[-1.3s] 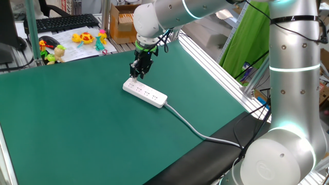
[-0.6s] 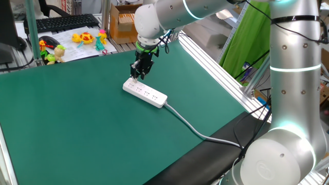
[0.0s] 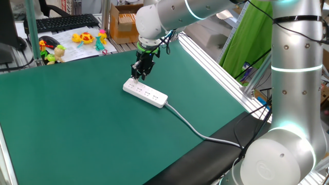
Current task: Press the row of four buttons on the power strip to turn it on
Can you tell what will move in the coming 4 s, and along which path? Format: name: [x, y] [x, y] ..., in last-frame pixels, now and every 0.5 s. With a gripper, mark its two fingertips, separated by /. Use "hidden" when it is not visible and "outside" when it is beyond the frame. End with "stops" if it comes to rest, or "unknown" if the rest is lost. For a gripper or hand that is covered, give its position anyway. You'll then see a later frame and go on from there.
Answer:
gripper: [136, 82]/[142, 80] [139, 81]/[145, 78] [140, 80]/[146, 78] [140, 80]/[147, 78] [141, 79]/[148, 78] [141, 79]/[147, 78] [141, 78]/[148, 77] [149, 71]/[152, 70] [149, 69]/[153, 69]

